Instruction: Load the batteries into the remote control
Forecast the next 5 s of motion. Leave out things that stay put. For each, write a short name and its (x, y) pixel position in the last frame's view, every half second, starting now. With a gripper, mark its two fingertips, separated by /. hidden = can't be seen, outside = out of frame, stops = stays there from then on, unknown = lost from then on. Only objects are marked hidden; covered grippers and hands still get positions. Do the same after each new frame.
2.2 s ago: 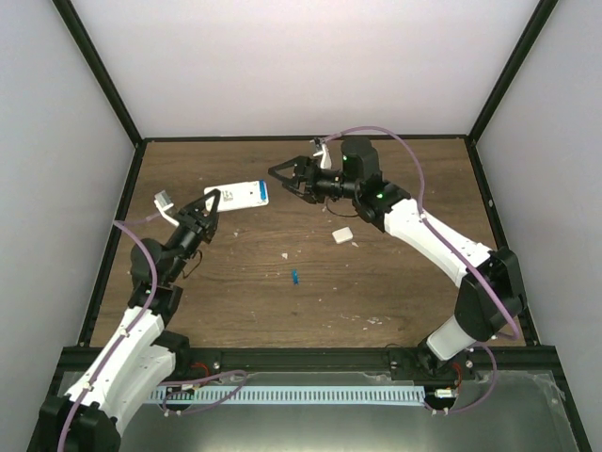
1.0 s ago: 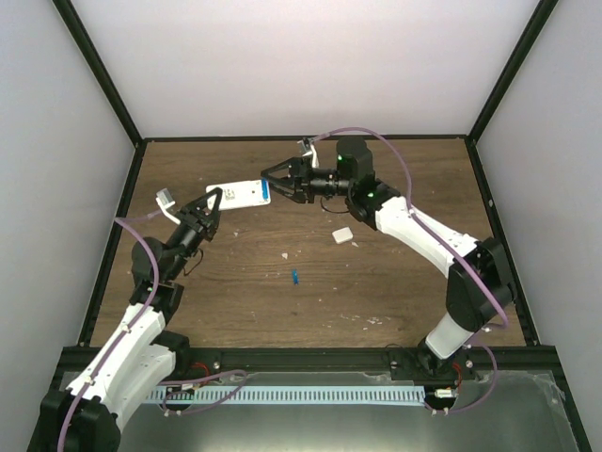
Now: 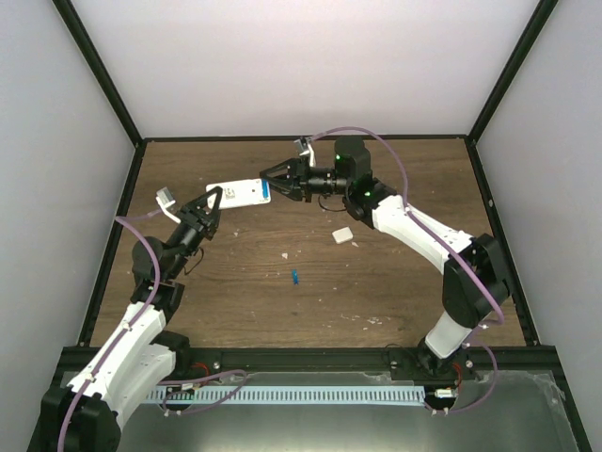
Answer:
robot's right gripper: (262, 177)/(265, 184) (261, 179)/(264, 185) (260, 185)/(263, 190) (259, 191)/(261, 195) (257, 189)/(261, 196) (258, 180)/(263, 188) (260, 177)/(263, 186) (259, 178)/(262, 185) (259, 176)/(262, 183) (260, 178)/(262, 184) (260, 181)/(262, 186)

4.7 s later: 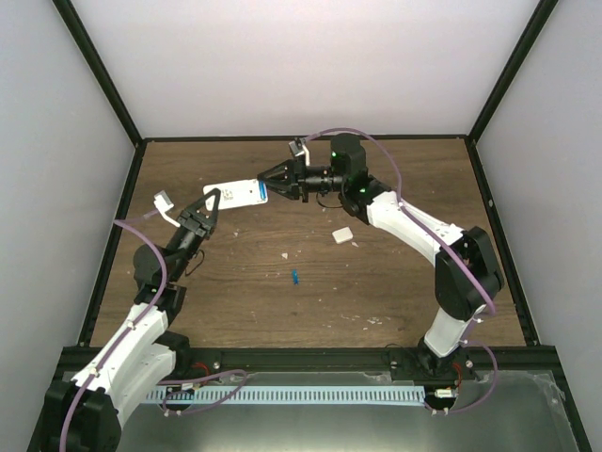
white remote control: (235, 194) (237, 196) (239, 197) (240, 199) (237, 201) (233, 202) (232, 203) (231, 204) (229, 204) (230, 203) (230, 211)
blue battery: (262, 190) (264, 193) (264, 194) (266, 197) (263, 199) (259, 200) (257, 202) (255, 202) (254, 202) (254, 199) (253, 207)
blue battery: (294, 277) (294, 277) (294, 277) (294, 277) (294, 277) (294, 277) (294, 277) (294, 277) hidden hidden (274, 192)
robot's left gripper: (220, 191)/(219, 191) (221, 193)/(221, 192) (222, 193)/(222, 192) (224, 195)/(224, 193) (219, 194)/(219, 193) (218, 197)/(219, 196) (219, 199)/(220, 198) (216, 200)/(216, 198) (215, 200)/(216, 198) (217, 199)/(217, 197) (216, 213)/(216, 211)
robot's right gripper: (260, 179)/(262, 184) (261, 185)/(263, 189) (262, 186)/(264, 190) (265, 189)/(267, 192) (269, 190)/(276, 194) (300, 232)/(313, 232) (295, 269)/(306, 267) (291, 281)/(300, 278) (294, 283)/(300, 280) (296, 282)/(299, 281) (295, 231)/(297, 231)

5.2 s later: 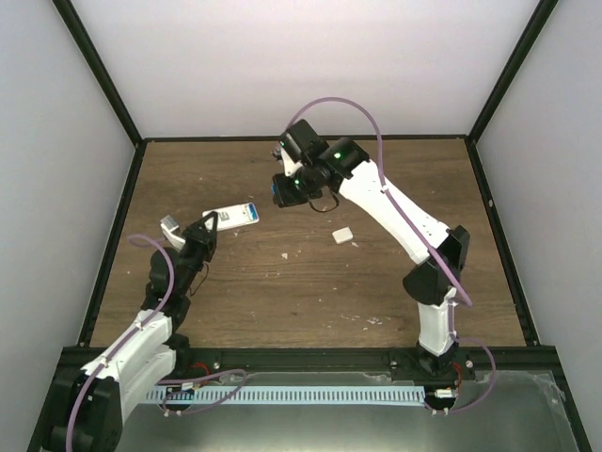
white remote control: (230, 217) (244, 218) (250, 219) (250, 219) (252, 222) (253, 225) (254, 226) (253, 225) (257, 219) (261, 221) (263, 223)
blue battery: (253, 212) (266, 215) (273, 218) (273, 218) (276, 221) (277, 223) (277, 225) (277, 224) (280, 219) (284, 221) (286, 223)
blue battery: (274, 192) (269, 212) (270, 219) (271, 219) (272, 221) (273, 223) (273, 225) (273, 224) (277, 219) (281, 221) (283, 223)
robot's left gripper: (217, 215)/(217, 213) (229, 216)/(229, 214) (236, 216)/(236, 215) (236, 216)/(236, 214) (239, 218)/(239, 216) (240, 220)/(240, 218) (241, 222)/(241, 220) (241, 221)/(241, 219) (244, 216)/(243, 214) (247, 215)/(246, 213) (251, 221)/(250, 219)
robot's right gripper: (278, 200)/(280, 199) (272, 218)/(274, 218) (273, 230)/(276, 230) (274, 230)/(276, 230) (276, 228)/(279, 228) (275, 230)/(279, 230) (274, 227)/(279, 227) (272, 212)/(285, 211) (283, 208)/(314, 197) (286, 217)/(311, 206) (281, 227)/(301, 214)

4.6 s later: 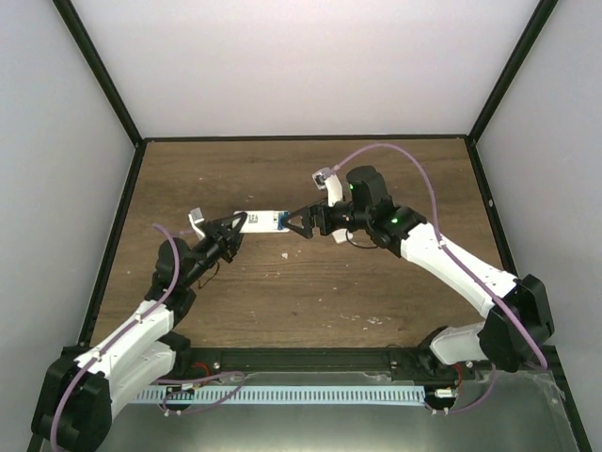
robot's right gripper: (285, 219)/(308, 208) (281, 228)/(300, 216) (280, 230)/(297, 219) (280, 230)/(294, 220) (280, 228)/(292, 220) (279, 229)/(290, 221) (279, 227)/(288, 220) (275, 225)/(286, 217) (276, 228)/(288, 221) stops

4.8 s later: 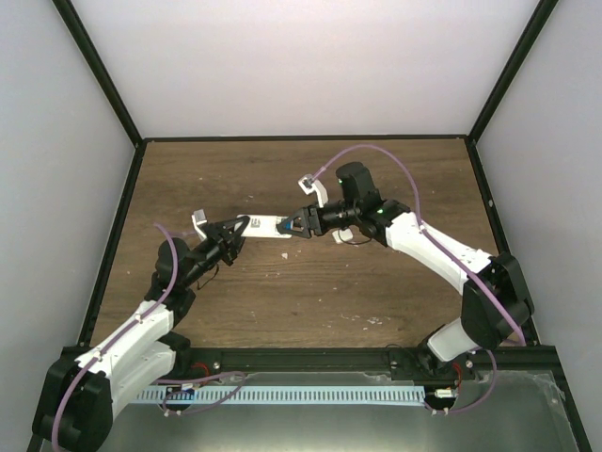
white remote control: (264, 226) (265, 226) (265, 226) (265, 226) (266, 226) (266, 225) (264, 224) (256, 221) (255, 227) (257, 236) (260, 237)
blue battery: (288, 227) (288, 227) (289, 226) (289, 226) (289, 226) (289, 226) (286, 224) (280, 220) (278, 229) (277, 243) (278, 245)
blue battery: (284, 227) (284, 227) (284, 226) (284, 226) (284, 226) (284, 226) (282, 224) (275, 220) (274, 229) (274, 241) (275, 243)
robot's right gripper: (280, 227)/(289, 222) (280, 227)/(289, 222) (279, 227)/(288, 221) (279, 227)/(288, 222) (280, 228)/(289, 223) (281, 226)/(288, 222) (281, 225)/(287, 222) (290, 207)/(299, 205) (301, 195)/(317, 196) (334, 228)/(362, 225) (335, 235)/(363, 228)

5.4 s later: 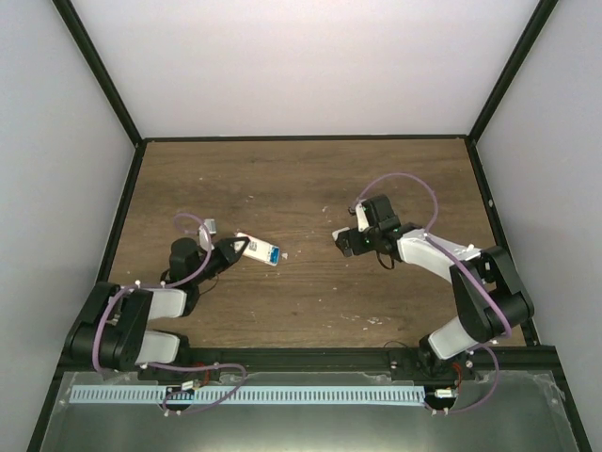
white remote control: (257, 249) (262, 253) (269, 251) (268, 259) (266, 269) (266, 280) stops
blue battery: (276, 255) (280, 259) (288, 256) (286, 267) (285, 277) (284, 290) stops
blue battery: (273, 254) (277, 258) (285, 255) (283, 265) (281, 276) (281, 288) stops
white battery cover: (342, 234) (342, 234) (342, 234) (332, 241) (322, 247) (309, 265) (294, 276) (285, 290) (282, 291) (281, 291) (280, 286)
robot's left gripper: (247, 239)/(248, 238) (251, 244)/(252, 243) (257, 243)/(258, 241) (255, 248)/(256, 247) (254, 256)/(254, 254) (255, 270)/(256, 268) stops
robot's right gripper: (339, 241)/(368, 232) (337, 247)/(365, 236) (338, 243)/(362, 232) (337, 236)/(353, 229) (333, 241)/(346, 234) (308, 272)/(318, 260) (295, 283)/(302, 270) (287, 298)/(294, 284) (283, 299)/(290, 286) stops

